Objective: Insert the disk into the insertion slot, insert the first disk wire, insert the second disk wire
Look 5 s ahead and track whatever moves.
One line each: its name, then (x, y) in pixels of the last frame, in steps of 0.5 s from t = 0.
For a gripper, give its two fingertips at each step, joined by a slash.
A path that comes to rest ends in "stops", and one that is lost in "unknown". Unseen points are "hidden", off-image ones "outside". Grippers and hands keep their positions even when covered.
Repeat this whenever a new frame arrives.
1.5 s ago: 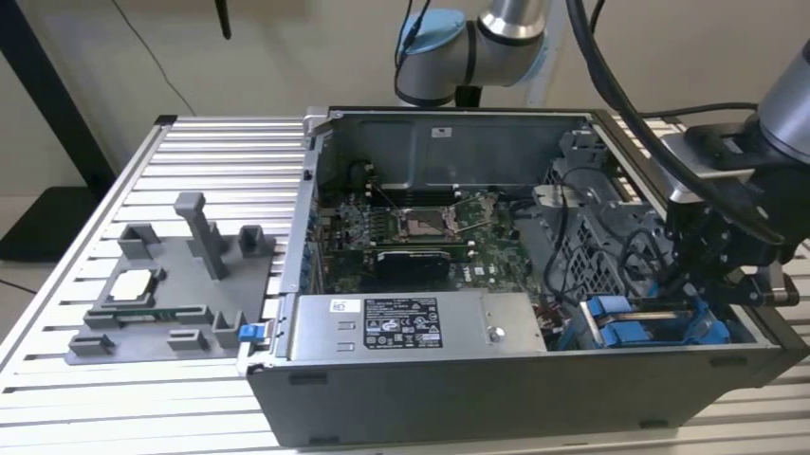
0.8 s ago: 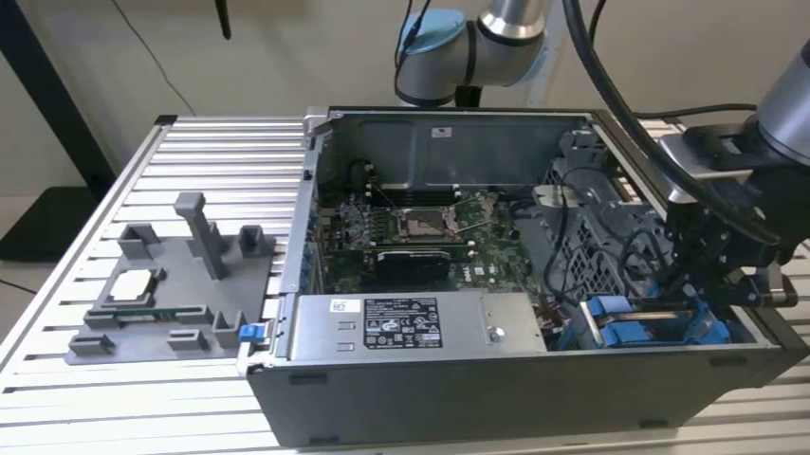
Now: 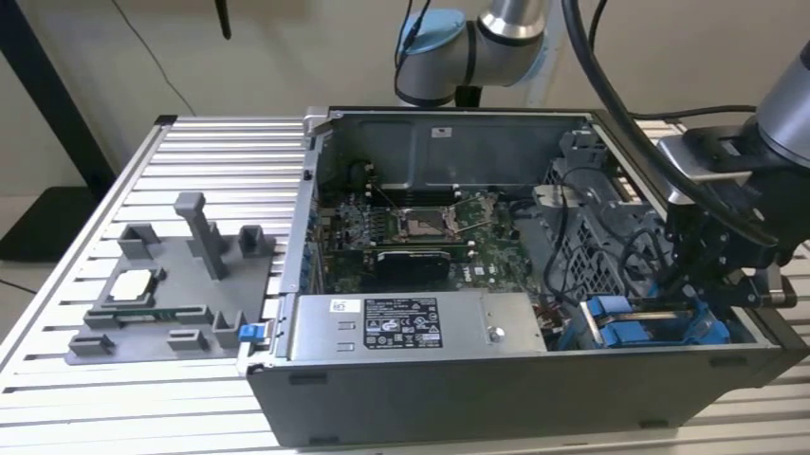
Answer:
blue disk cable: (661, 288) (660, 289) (659, 289) (659, 290) (659, 290) (664, 285) (670, 281) (670, 281) (671, 280) stops
gripper: (673, 291)/(673, 291) (673, 292)/(673, 292) (671, 296)/(671, 296) (656, 254)/(699, 332) (659, 248)/(702, 327) (666, 237)/(712, 317) (673, 227)/(721, 307) (673, 226)/(721, 306) (677, 223)/(725, 302) (690, 221)/(740, 300) (701, 221)/(753, 299)

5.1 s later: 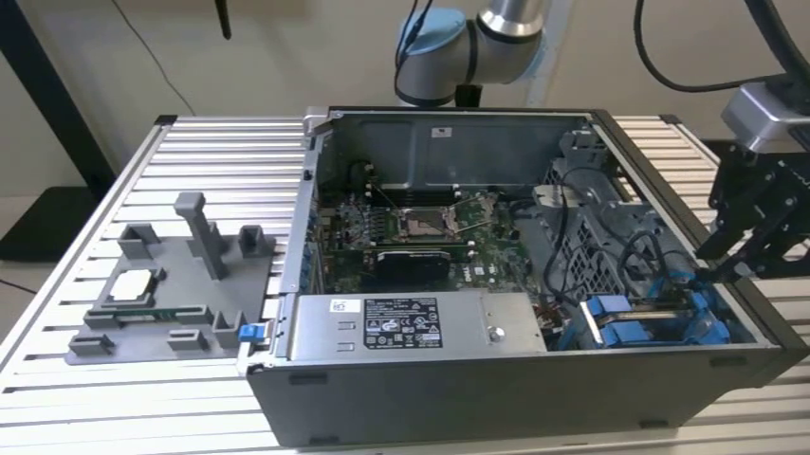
gripper: (701, 221)/(753, 299) (699, 222)/(750, 299) (702, 223)/(753, 300) (698, 224)/(748, 301) (698, 225)/(748, 302) (699, 226)/(748, 303) (703, 246)/(731, 290) (709, 272)/(709, 272) stops

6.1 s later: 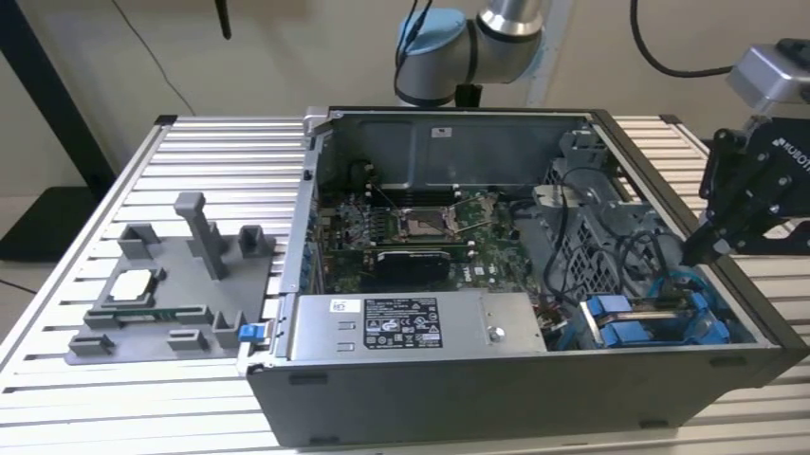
gripper: (699, 254)/(699, 254) (688, 250)/(688, 250) (670, 250)/(670, 250) (661, 251)/(661, 251) (660, 255)/(660, 255) (658, 258)/(658, 258) (656, 263)/(656, 263) (660, 273)/(660, 273) (662, 279)/(662, 279) stops

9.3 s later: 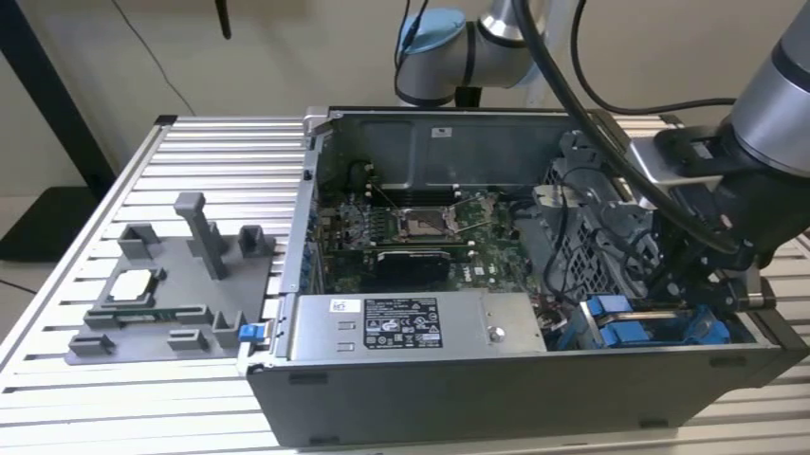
gripper: (661, 289)/(661, 289) (660, 290)/(660, 290) (659, 290)/(659, 290) (659, 290)/(659, 290) (658, 291)/(658, 291) (657, 292)/(657, 292) (654, 296)/(654, 296) (645, 246)/(685, 327) (652, 234)/(694, 317) (658, 226)/(701, 309) (662, 217)/(708, 301)

